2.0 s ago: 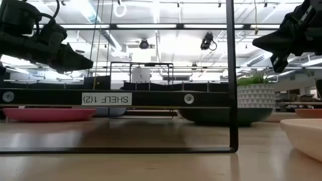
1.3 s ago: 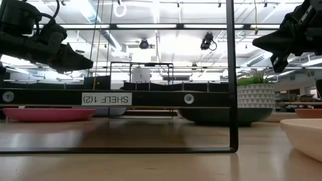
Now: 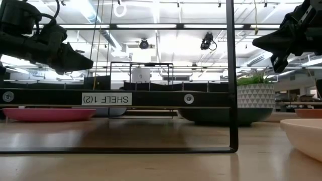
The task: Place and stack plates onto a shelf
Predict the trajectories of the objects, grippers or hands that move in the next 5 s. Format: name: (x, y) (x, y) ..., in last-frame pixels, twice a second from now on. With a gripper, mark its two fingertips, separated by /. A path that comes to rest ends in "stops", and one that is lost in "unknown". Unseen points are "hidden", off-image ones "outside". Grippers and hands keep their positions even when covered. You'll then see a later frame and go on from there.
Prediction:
robot's left gripper: (93, 66)/(93, 63) (92, 67)/(94, 62) (94, 53)/(95, 44) (90, 43)/(89, 34) (85, 21)/(82, 12) outside outside outside outside outside outside
robot's right gripper: (252, 44)/(252, 44) (252, 44)/(252, 44) (250, 41)/(250, 42) (252, 24)/(252, 24) (253, 28)/(253, 28) (250, 19)/(250, 20) (230, 34)/(230, 35) (214, 56)/(215, 56) (229, 92)/(231, 94) (231, 110)/(233, 112) (234, 116)/(234, 116)

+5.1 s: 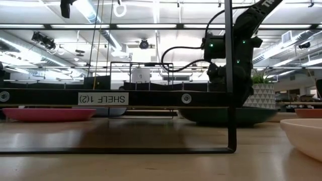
dark green plate: (228, 114) (232, 99) (182, 82) (153, 85) (135, 90) (135, 90) (138, 93) (141, 93) (143, 93) stops
robot's left gripper: outside outside outside outside outside outside outside outside outside outside (76, 33)/(77, 23)
robot's right gripper: (235, 114)/(235, 114) (241, 91)/(241, 91) (203, 88)/(203, 88) (181, 93)/(181, 93) (165, 100)/(165, 101) (168, 98)/(169, 98) (168, 98)/(173, 101) (175, 92)/(180, 95) (188, 77)/(193, 80) (223, 83)/(226, 84) (243, 100)/(246, 100)

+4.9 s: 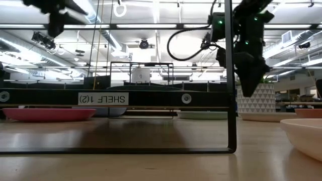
pink plate: (49, 114) (49, 114) (49, 114) (49, 114) (53, 113) (62, 112) (39, 82) (37, 45) (54, 15) (81, 10) (107, 18)
robot's left gripper: (86, 25)/(87, 16) (66, 56)/(68, 48) (68, 87)/(69, 79) (65, 105)/(62, 103) (62, 118)/(59, 118) (65, 114)/(64, 114) (56, 57)/(56, 57) (65, 8)/(65, 7) outside outside outside
robot's right gripper: (246, 97)/(248, 98) (239, 90)/(241, 92) (235, 43)/(236, 47) (252, 38)/(253, 42) (261, 32)/(262, 36) (259, 28)/(260, 33) stops

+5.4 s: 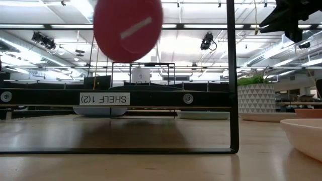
pink plate: (128, 24) (160, 31) (153, 49) (152, 66) (149, 72) (147, 85) (147, 87) stops
robot's left gripper: outside outside (176, 23)/(177, 23) (169, 58)/(169, 58) (164, 66)/(165, 66) (164, 66)/(166, 66) (175, 54)/(182, 52) (195, 28)/(201, 23) outside outside outside
robot's right gripper: (259, 28)/(260, 32) (259, 28)/(260, 32) (259, 28)/(260, 32) (259, 28)/(260, 32) (259, 28)/(260, 32) (259, 28)/(260, 32) (259, 28)/(260, 32) (259, 28)/(260, 32) (258, 28)/(259, 32) (249, 1)/(249, 6) (241, 32)/(243, 36)

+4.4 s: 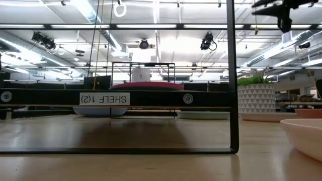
beige plate: (270, 117) (270, 117) (270, 117) (270, 117) (270, 117) (268, 115) (249, 73) (230, 31) (215, 9) (175, 10) (152, 28)
robot's right gripper: (251, 8)/(251, 13) (242, 17)/(243, 22) (243, 73)/(244, 75) (257, 99)/(259, 100) (261, 117)/(262, 117) (265, 117)/(265, 117) (253, 69)/(253, 69) outside outside outside outside

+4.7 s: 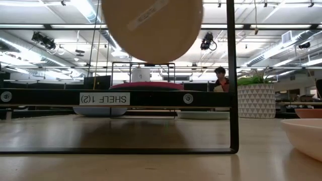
beige plate: (152, 13) (152, 38) (152, 63) (153, 80) (155, 83) (121, 82) stops
pale peach plate: (310, 137) (310, 137) (310, 137) (310, 137) (310, 137) (310, 137) (310, 137) (310, 137) (310, 137) (314, 132) (319, 120)
robot's right gripper: outside (173, 20)/(172, 20) (180, 24)/(175, 28) (214, 29)/(210, 33) (235, 96)/(232, 97) (194, 82)/(192, 84) (278, 59)/(272, 65) outside outside outside outside

